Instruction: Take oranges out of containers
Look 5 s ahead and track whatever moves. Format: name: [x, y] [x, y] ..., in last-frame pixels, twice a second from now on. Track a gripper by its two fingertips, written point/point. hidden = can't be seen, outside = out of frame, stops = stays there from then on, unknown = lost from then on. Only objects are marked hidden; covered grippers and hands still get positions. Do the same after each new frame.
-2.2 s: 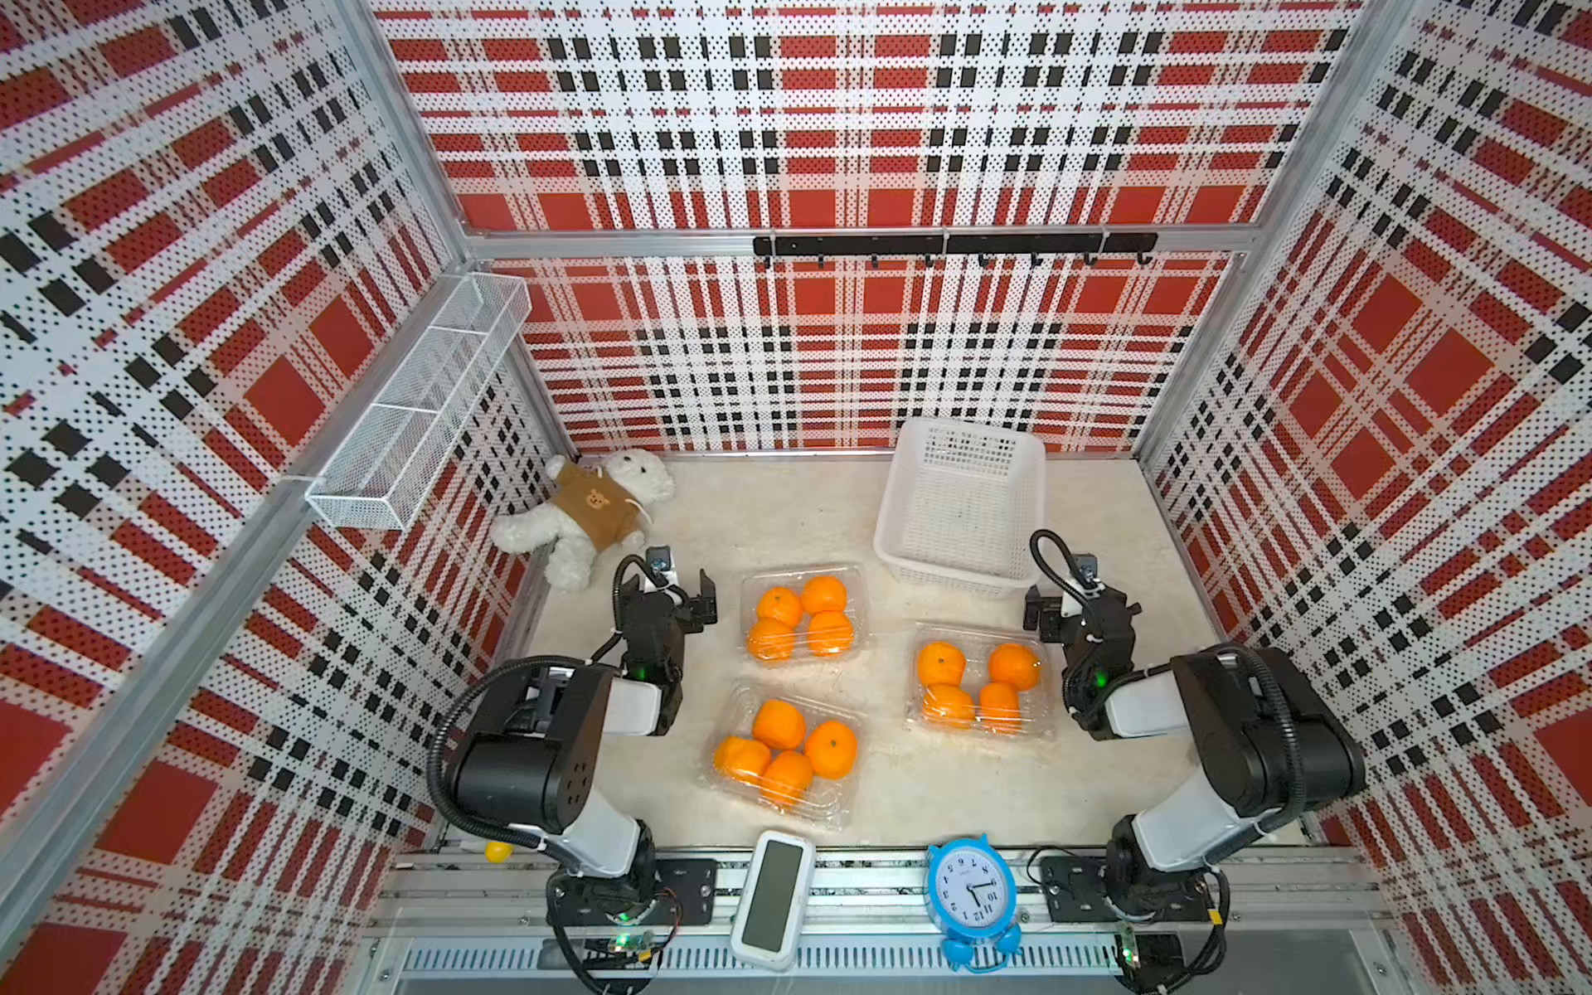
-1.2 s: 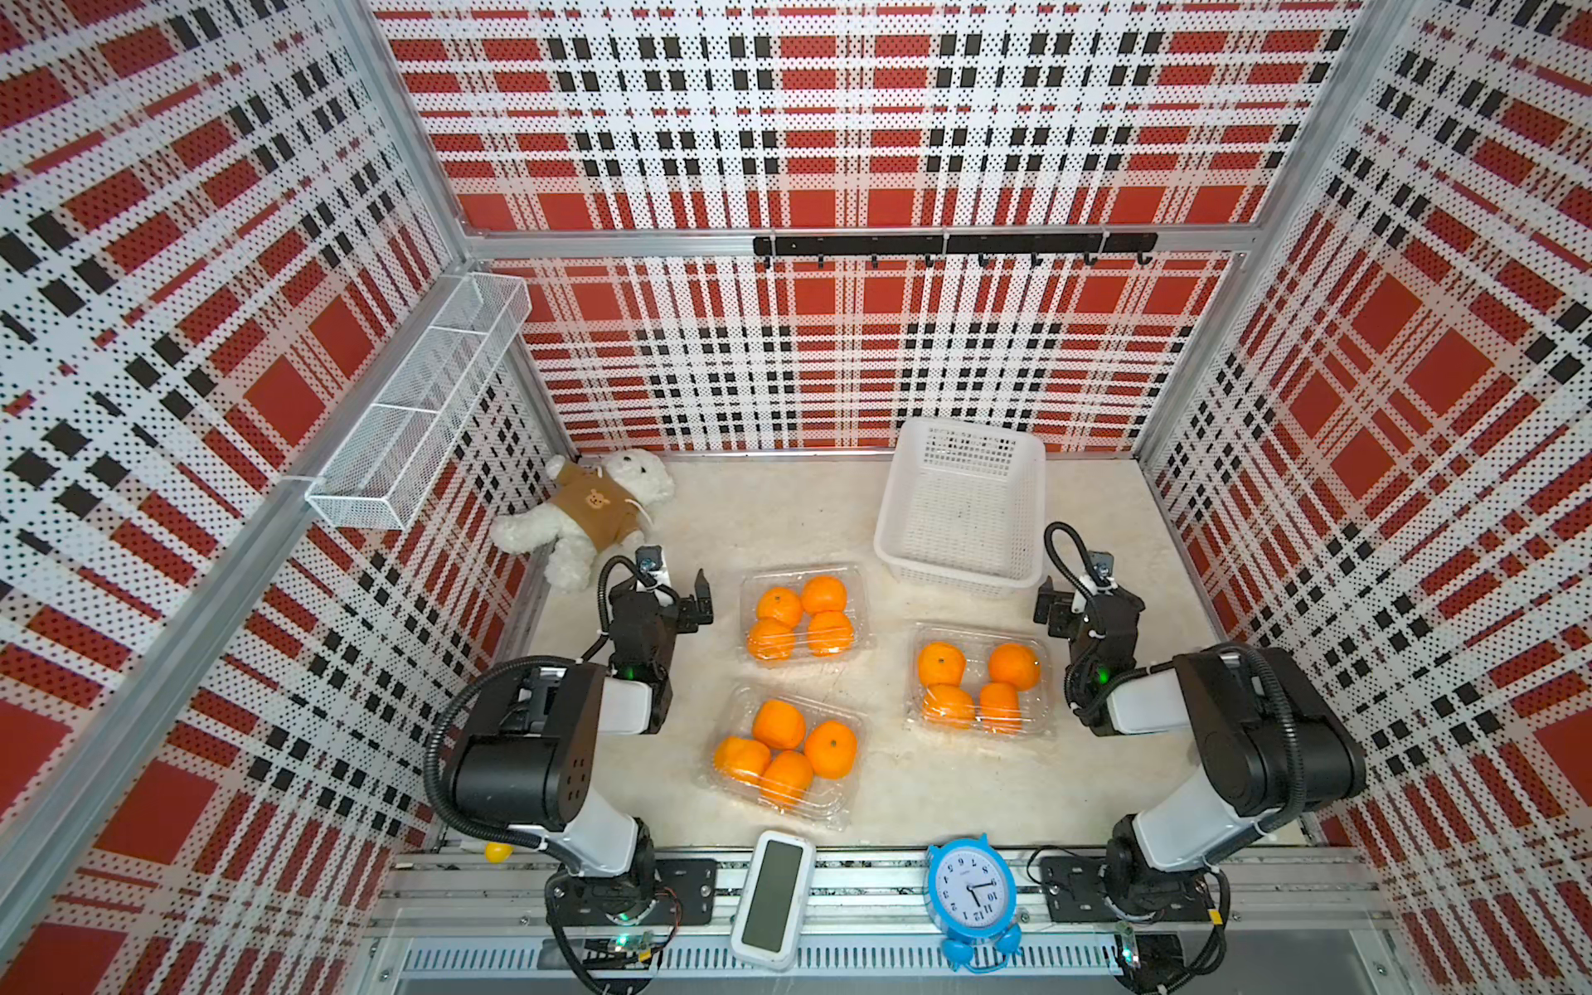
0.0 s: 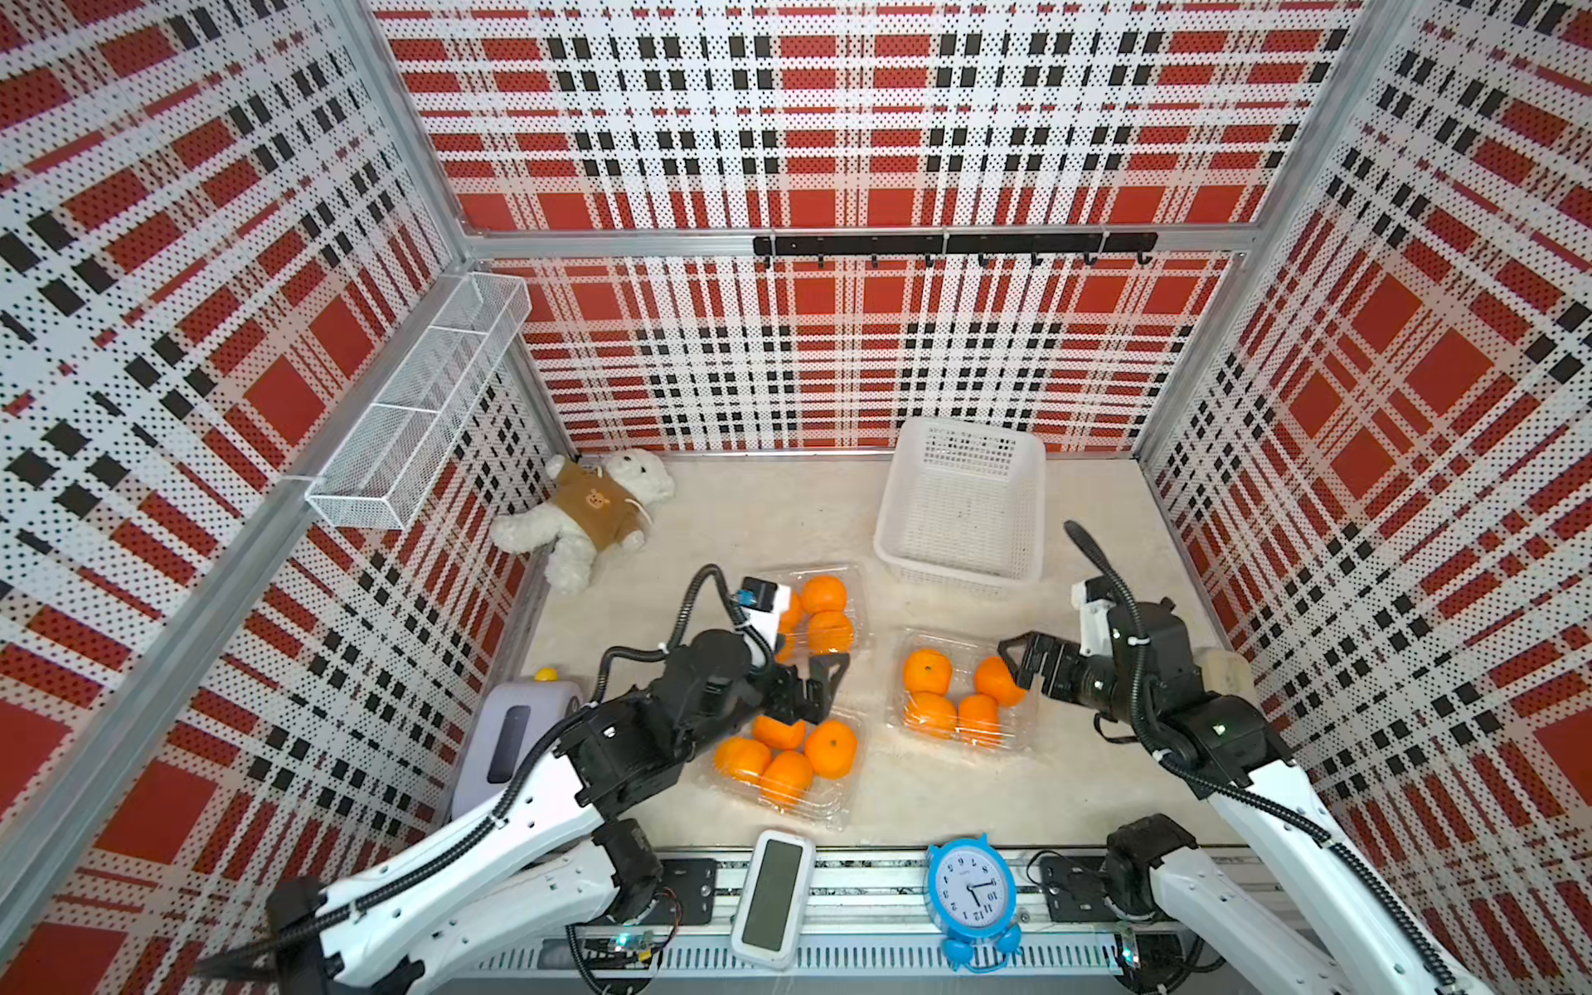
clear plastic clamshell container: [960, 692] [960, 692] [965, 693] [974, 694] [983, 693] [983, 692] [985, 692] [987, 690] [1003, 677] [1022, 664] [1024, 663]
orange: [1000, 679] [1000, 679] [1003, 679] [1012, 681] [1023, 687] [1025, 692] [1025, 692] [1027, 692] [1045, 691] [1065, 684] [1065, 686]
orange: [980, 719] [980, 719] [985, 719] [993, 720] [996, 721] [990, 719] [990, 719] [990, 716] [998, 699] [1012, 687] [1012, 685]
orange: [925, 672] [925, 672] [930, 672] [939, 671] [949, 667] [953, 662] [953, 662] [958, 659] [989, 641] [1012, 632] [1016, 630]
orange: [930, 714] [930, 714] [933, 714] [941, 713] [946, 708] [943, 701] [943, 701] [945, 696] [962, 666] [980, 647] [982, 647]
robot's left gripper: [786, 639]/[848, 657] [875, 672]/[938, 693] [896, 672]/[958, 685] [915, 657]/[968, 667] [954, 607]/[1000, 616] [930, 620]/[991, 640] [911, 729]/[968, 735] [929, 728]/[971, 726] [978, 676]/[1013, 676] [934, 684]/[974, 684] [949, 668]/[976, 662]
robot's right gripper: [1001, 646]/[1056, 661] [994, 693]/[1053, 714] [983, 689]/[1038, 709] [997, 664]/[1050, 688] [1027, 629]/[1083, 653] [988, 621]/[1035, 634] [952, 618]/[1000, 624] [954, 624]/[1001, 632] [992, 628]/[1047, 647] [1006, 611]/[1066, 626] [973, 623]/[1034, 622]

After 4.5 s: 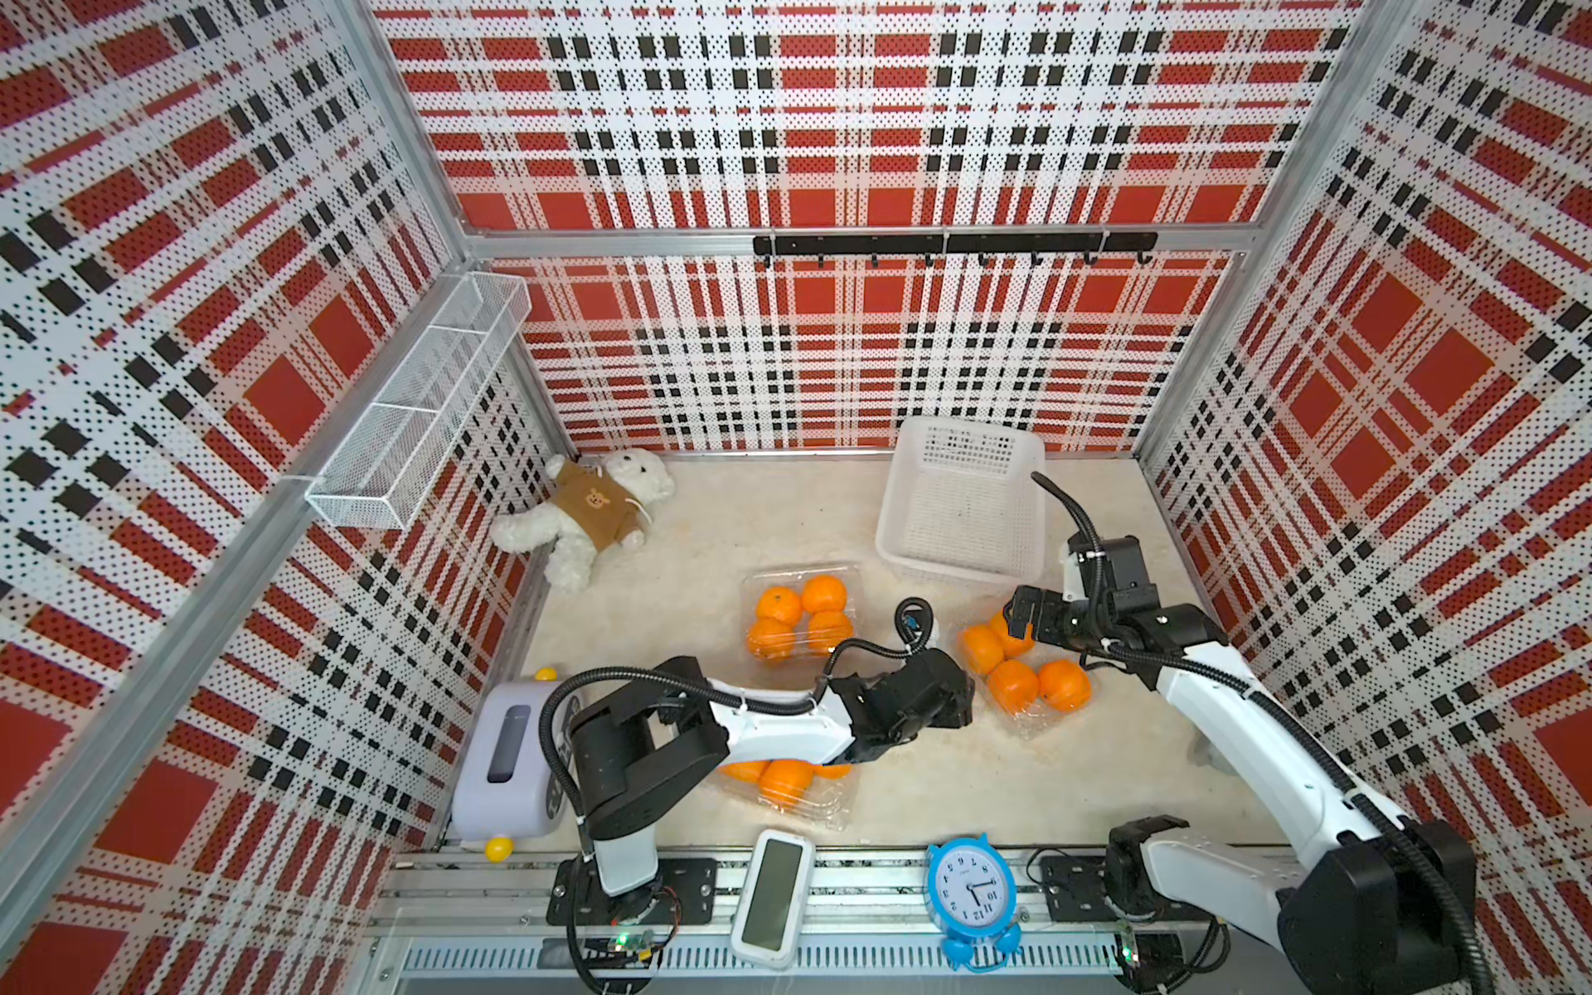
robot's left gripper: [934, 684]/[974, 684] [949, 668]/[976, 662] [962, 664]/[978, 659] [966, 663]/[977, 659] [964, 664]/[974, 660] [967, 663]/[979, 658] [969, 664]/[982, 659] [987, 652]/[999, 647] [992, 652]/[1001, 648] [973, 661]/[991, 654] [955, 675]/[980, 665]
robot's right gripper: [1006, 611]/[1066, 626] [973, 623]/[1034, 622] [981, 627]/[1044, 624] [982, 635]/[1044, 632] [981, 636]/[1044, 633] [982, 637]/[1045, 634] [983, 644]/[1046, 640] [984, 650]/[1047, 647] [990, 645]/[1055, 643] [1005, 603]/[1066, 609] [1001, 598]/[1058, 606]

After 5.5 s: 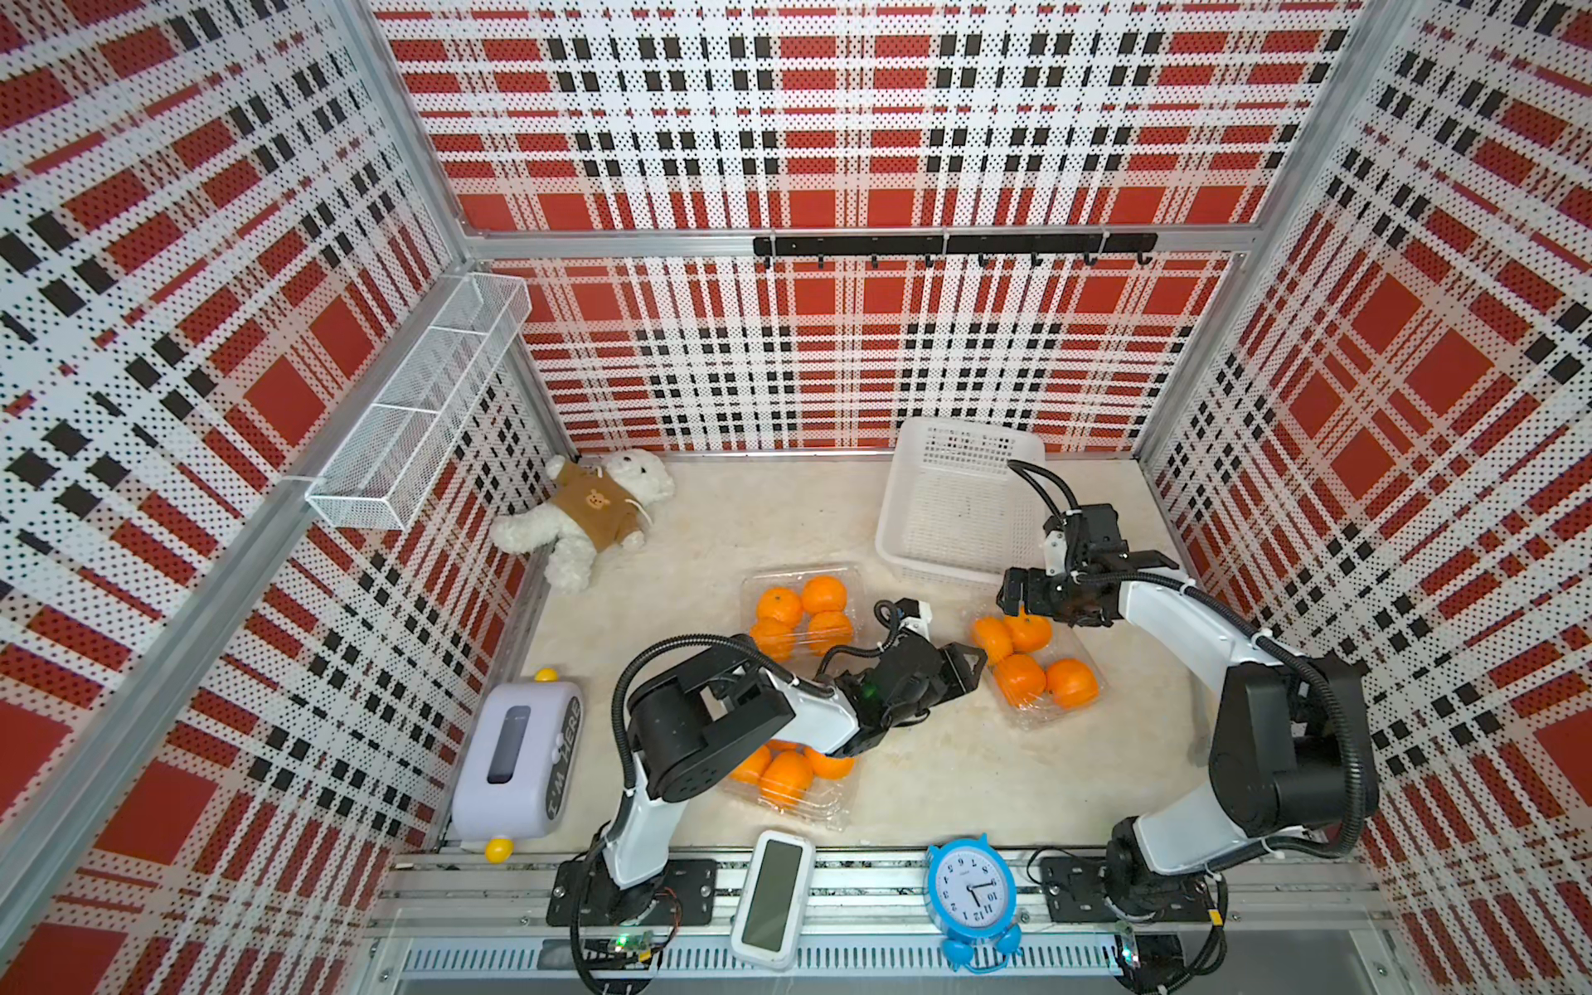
robot's right gripper: [997, 600]/[1053, 609] [996, 601]/[1052, 609] [996, 601]/[1052, 609] [996, 601]/[1051, 609] [994, 604]/[1052, 609] [996, 604]/[1062, 594] [978, 668]/[1043, 649] [978, 679]/[1036, 661] [982, 670]/[1026, 651] [1008, 657]/[1021, 649] [1021, 647]/[1027, 644]

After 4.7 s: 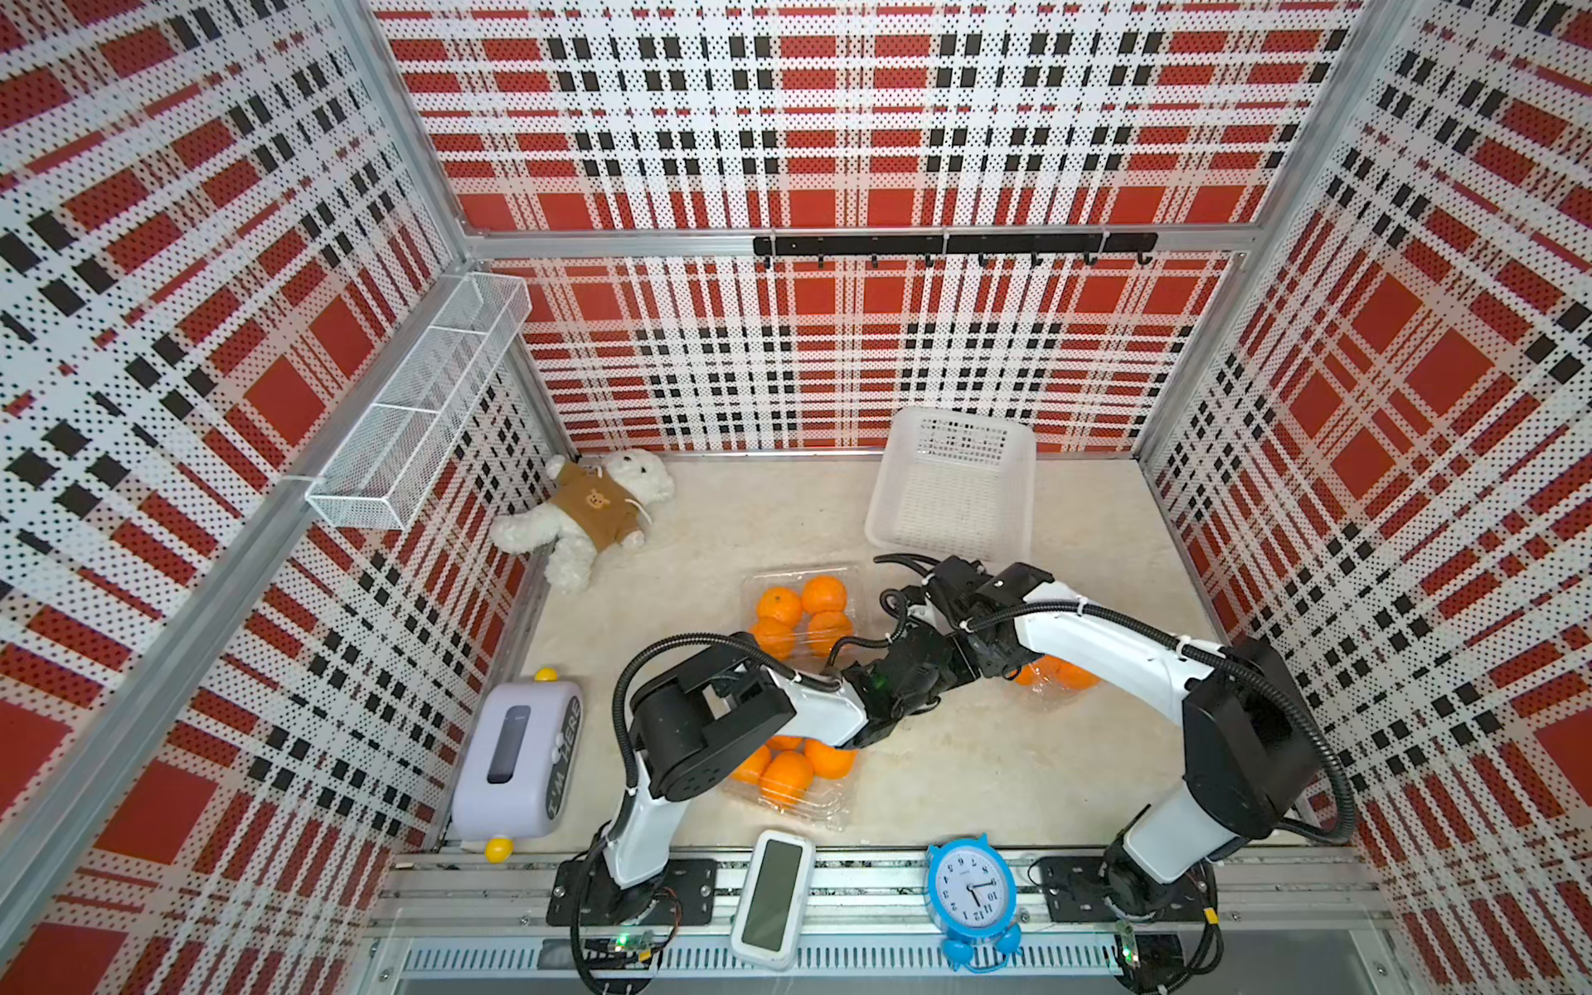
orange: [1077, 664] [1077, 667] [1072, 669] [1075, 679] [1080, 682] [1063, 691] [1047, 699] stops
orange: [1027, 664] [1027, 664] [1025, 667] [1022, 679] [1027, 672] [1014, 688] [1002, 696] stops
orange: [1037, 617] [1037, 617] [1037, 619] [1037, 627] [1040, 624] [1024, 634] [1010, 642] stops
orange: [1000, 627] [1000, 627] [998, 629] [998, 637] [1000, 634] [985, 646] [973, 654] stops
robot's left gripper: [983, 642]/[985, 641] [991, 638]/[993, 637] [992, 638]/[994, 638] [981, 654]/[983, 653] [986, 644]/[988, 643] [973, 663]/[975, 663] [961, 666]/[964, 665] [941, 649]/[966, 647] [837, 604]/[896, 611] [710, 634]/[778, 640] [708, 649]/[774, 659]
robot's right gripper: [1015, 650]/[1023, 646] [1023, 645]/[1028, 643] [1021, 646]/[1024, 644] [998, 650]/[1001, 649] [1017, 630]/[1021, 628] [1037, 598]/[1046, 593] [1042, 581]/[1104, 548] [1094, 584]/[1163, 560] [1037, 599]/[1110, 600] [1019, 680]/[1084, 693] [1023, 683]/[1075, 693]

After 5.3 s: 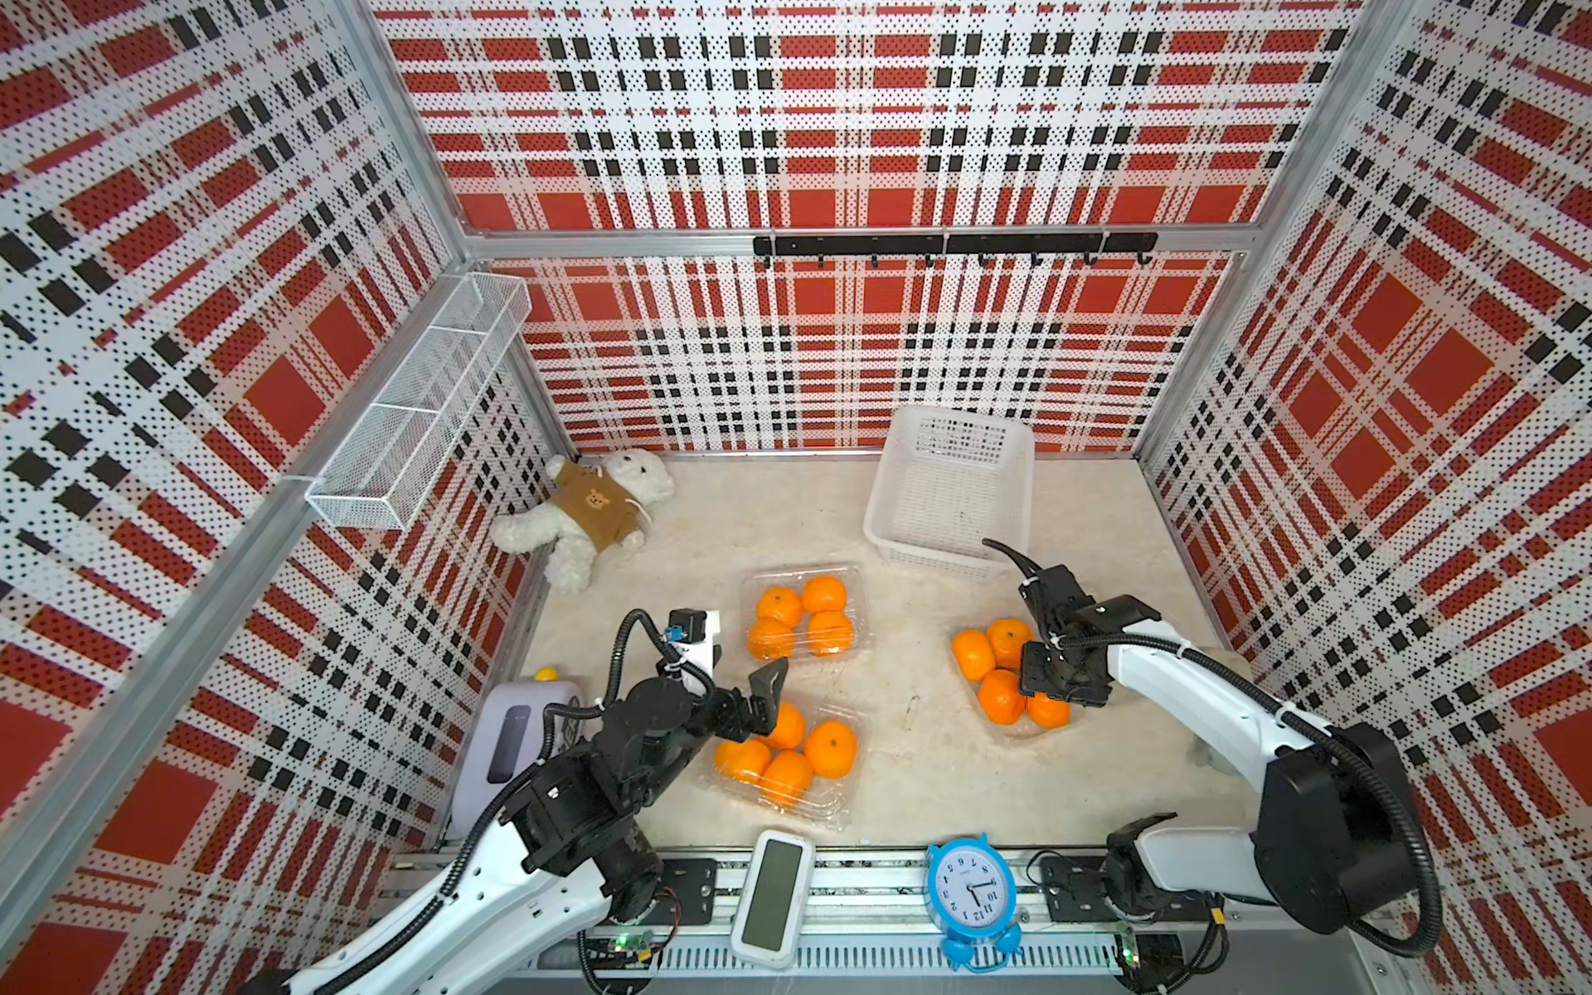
orange: [1050, 701] [1050, 670] [1016, 613] [963, 563] [956, 561] [942, 552] [928, 542] [914, 553] [905, 558] [908, 550] [921, 544]
robot's left gripper: [721, 649]/[786, 662] [756, 642]/[816, 670] [846, 596]/[902, 650] [942, 540]/[990, 603] [938, 528]/[978, 579] [941, 532]/[974, 576] [922, 525]/[954, 562] [901, 534]/[934, 568] [887, 548]/[921, 581] [889, 534]/[923, 567] [903, 529]/[936, 560]
robot's right gripper: [1030, 685]/[1074, 692] [1038, 687]/[1067, 691] [1005, 576]/[1032, 578] [955, 549]/[970, 550] [954, 549]/[964, 551] [951, 549]/[961, 552] [947, 538]/[975, 551] [986, 510]/[1033, 525] [1014, 506]/[1040, 511] [1020, 522]/[1031, 523] [1029, 542]/[1036, 542]

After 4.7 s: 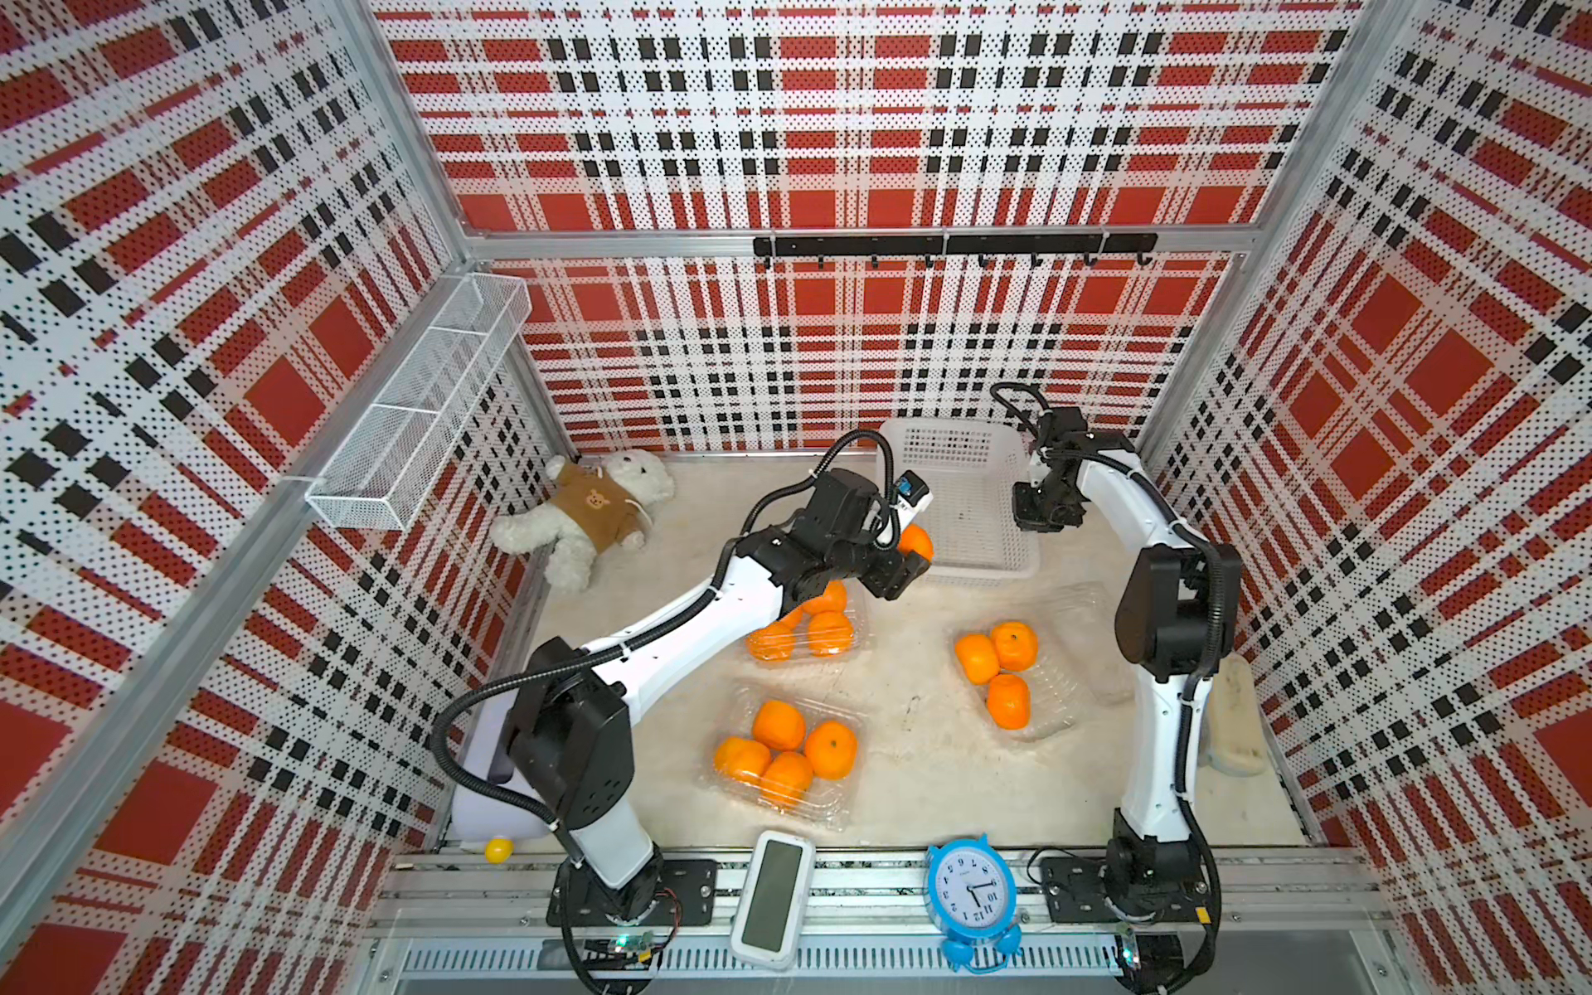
orange: [910, 547] [928, 542] [920, 562] [908, 580] [913, 590] stops
white plastic basket: [955, 498] [960, 517] [950, 525] [950, 527] [947, 534] stops
robot's left gripper: [893, 533]/[926, 564] [912, 530]/[944, 559] [918, 548]/[949, 572] [907, 564]/[939, 588] [907, 576]/[944, 605] [905, 560]/[950, 597] [881, 496]/[936, 534] [804, 499]/[858, 515] [811, 496]/[856, 512] [811, 501]/[865, 537] [845, 528]/[893, 582]
robot's right gripper: [1024, 527]/[1032, 528] [1027, 546]/[1035, 546] [1015, 566]/[1048, 563] [1033, 541]/[1089, 542] [1048, 545]/[1108, 552] [1043, 582]/[1101, 592] [997, 645]/[1053, 655] [996, 722]/[1055, 734] [987, 707]/[1038, 723] [995, 709]/[1031, 720] [988, 637]/[1018, 642]

